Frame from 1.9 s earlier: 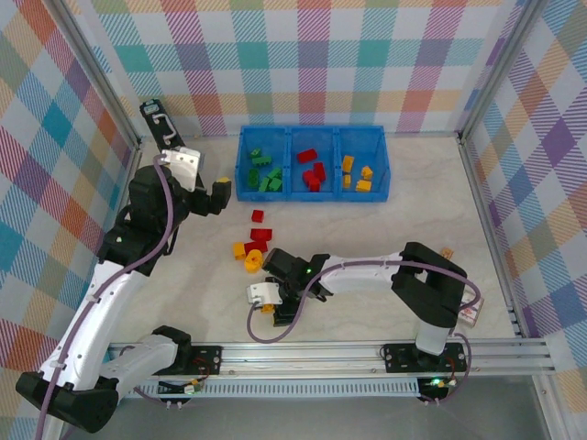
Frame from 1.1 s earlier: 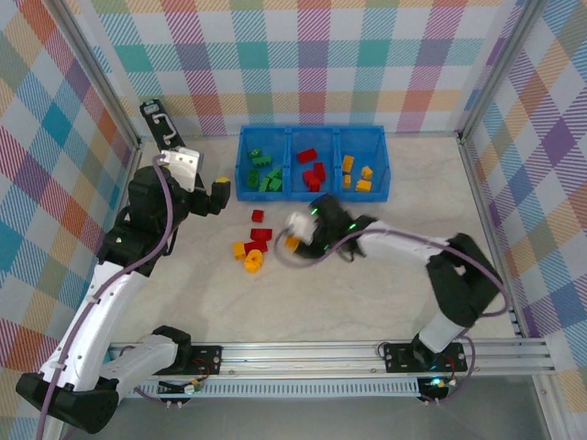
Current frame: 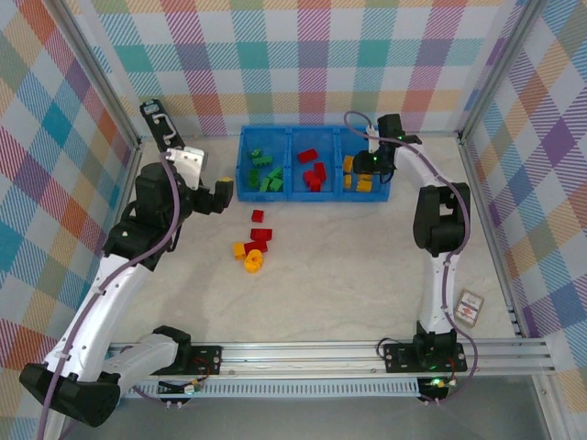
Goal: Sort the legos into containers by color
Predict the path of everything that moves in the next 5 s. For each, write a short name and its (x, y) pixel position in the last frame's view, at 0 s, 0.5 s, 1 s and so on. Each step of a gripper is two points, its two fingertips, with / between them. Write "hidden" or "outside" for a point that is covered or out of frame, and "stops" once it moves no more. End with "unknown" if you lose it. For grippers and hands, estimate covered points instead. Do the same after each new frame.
rounded yellow lego piece: (253, 261) (253, 261) (253, 261) (253, 262) (253, 261) (261, 248) (269, 236) (281, 218) (294, 218) (284, 263) (287, 275)
robot's right gripper: (358, 169)/(370, 169) (351, 154)/(364, 152) (273, 256)/(273, 230) (265, 284)/(258, 252) (253, 275)/(248, 244) (256, 279)/(251, 250) (252, 270)/(251, 258) (290, 204)/(294, 192) (293, 231)/(296, 219) (286, 278)/(284, 265) (287, 284)/(284, 263)

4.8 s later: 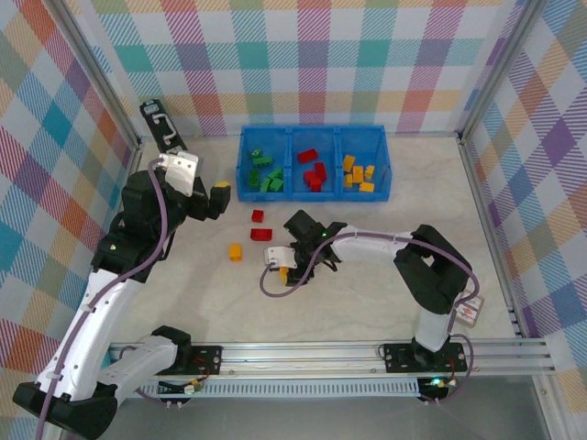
rounded yellow lego piece: (286, 272) (289, 280) (293, 285) (301, 271) (323, 198) (360, 135) hidden (360, 162) stops
long red lego brick: hidden hidden hidden (291, 266) (291, 266) (291, 266) (291, 266) (291, 267) (291, 269) (317, 206) (319, 182)
robot's left gripper: (183, 170)/(222, 182) (183, 170)/(222, 182) (183, 170)/(222, 182) (183, 170)/(222, 182) (194, 174)/(231, 188) (231, 189)/(260, 206) (282, 236)/(303, 256) (287, 255)/(307, 273) (292, 267)/(297, 271) (308, 223)/(313, 227) (309, 171)/(315, 174)
robot's right gripper: (286, 281)/(284, 265) (292, 289)/(289, 269) (296, 291)/(292, 273) (300, 286)/(297, 272) (329, 190)/(336, 178) (356, 151)/(367, 145) (355, 160)/(366, 155) (351, 162)/(364, 155) (349, 154)/(365, 145) (363, 151)/(385, 140) (354, 204)/(373, 193)

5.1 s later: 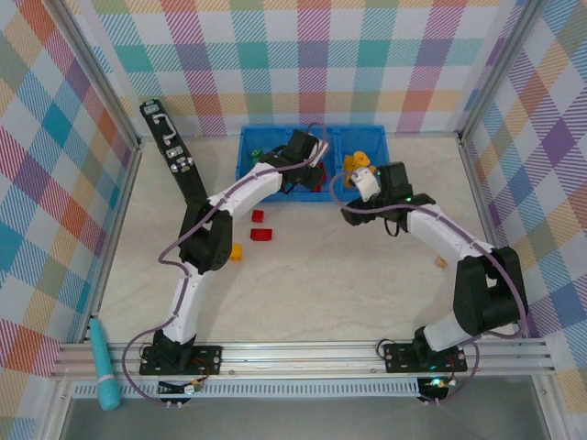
long red lego brick: (261, 235) (261, 235) (261, 235) (262, 234) (266, 230) (285, 200) (316, 156) (319, 167) stops
yellow lego brick: (236, 252) (236, 252) (236, 252) (236, 252) (236, 252) (236, 252) (236, 252) (236, 252) (236, 252) hidden (268, 208)
robot's left gripper: (311, 172)/(317, 175) (305, 160)/(323, 167) (290, 133)/(313, 143) (224, 117)/(258, 129) (178, 165)/(215, 171) (186, 223)/(218, 225) (207, 246)/(234, 243) (223, 253)/(246, 251) (230, 257)/(242, 255) (239, 243)/(248, 243) (262, 212)/(268, 217)
robot's right gripper: (345, 210)/(363, 198) (296, 254)/(302, 232) (275, 251)/(280, 227) (260, 247)/(263, 226) (261, 244)/(262, 236) (290, 199)/(293, 191) (315, 160)/(320, 153) (315, 167)/(324, 156) (314, 165)/(324, 151) (316, 169)/(332, 150) (298, 191)/(310, 158)

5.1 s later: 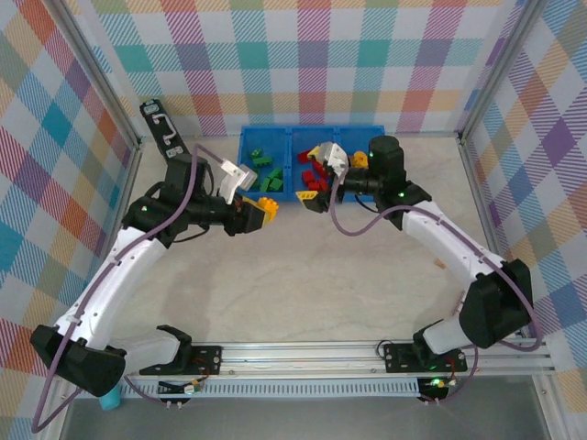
yellow lego brick: (268, 208) (268, 206) (261, 202) (260, 202) (259, 197) (283, 173) (324, 137) hidden hidden hidden (359, 142)
robot's left gripper: (264, 211)/(269, 216) (266, 207)/(271, 214) (257, 201)/(262, 211) (260, 201)/(265, 212) (258, 197)/(263, 208) (250, 182)/(270, 219) (211, 170)/(246, 198) (216, 203)/(249, 215) (229, 227)/(257, 236) (241, 216)/(267, 224) (253, 215)/(268, 219)
robot's right gripper: (297, 193)/(308, 159) (285, 196)/(285, 161) (280, 208)/(271, 171) (267, 208)/(256, 180) (264, 205)/(260, 195) (262, 199)/(259, 189) (328, 138)/(334, 131) (352, 159)/(359, 155) (359, 165)/(366, 161) (355, 164)/(364, 159) (356, 146)/(365, 141)

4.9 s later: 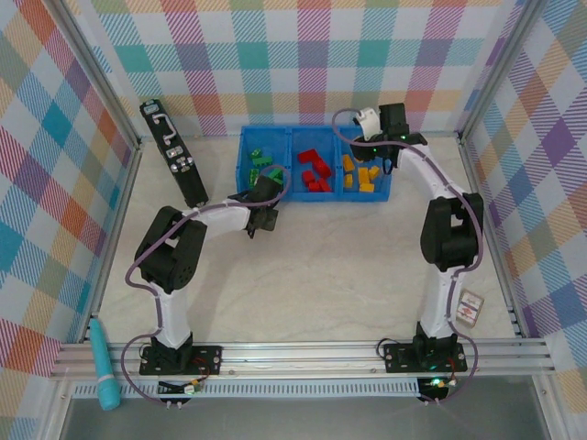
yellow lego brick: (359, 143) (359, 137) (368, 172) (378, 208) (390, 297) (390, 320) (390, 316) (389, 315) (387, 315) (386, 314) hidden
robot's left gripper: (253, 214)/(268, 218) (253, 219)/(262, 222) (259, 218)/(268, 220) (297, 172)/(306, 174) (303, 159)/(322, 162) (304, 135)/(329, 141) (254, 113)/(288, 123) (207, 143)/(244, 151) (207, 143)/(244, 152) (202, 151)/(240, 159) (176, 200)/(211, 198)
robot's right gripper: (355, 147)/(365, 143) (356, 142)/(366, 137) (362, 144)/(372, 138) (385, 149)/(398, 144) (389, 163)/(405, 159) (381, 209)/(399, 212) (380, 297)/(404, 311) (383, 307)/(406, 321) (379, 309)/(399, 320) (377, 297)/(388, 301) (359, 174)/(370, 175)

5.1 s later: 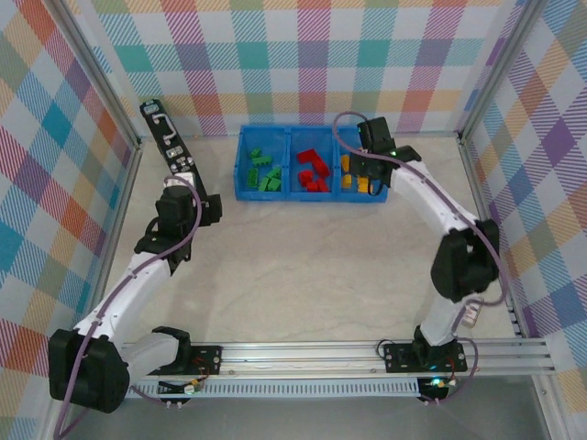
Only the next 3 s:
robot's left gripper: (174, 201)/(210, 197) (168, 206)/(203, 200) (176, 214)/(208, 209) (180, 222)/(211, 217) stops
robot's right gripper: (358, 164)/(368, 165) (354, 159)/(365, 158) (350, 152)/(366, 151) (358, 154)/(390, 152) (397, 233)/(430, 234) (383, 221)/(414, 218) (385, 214)/(415, 212)

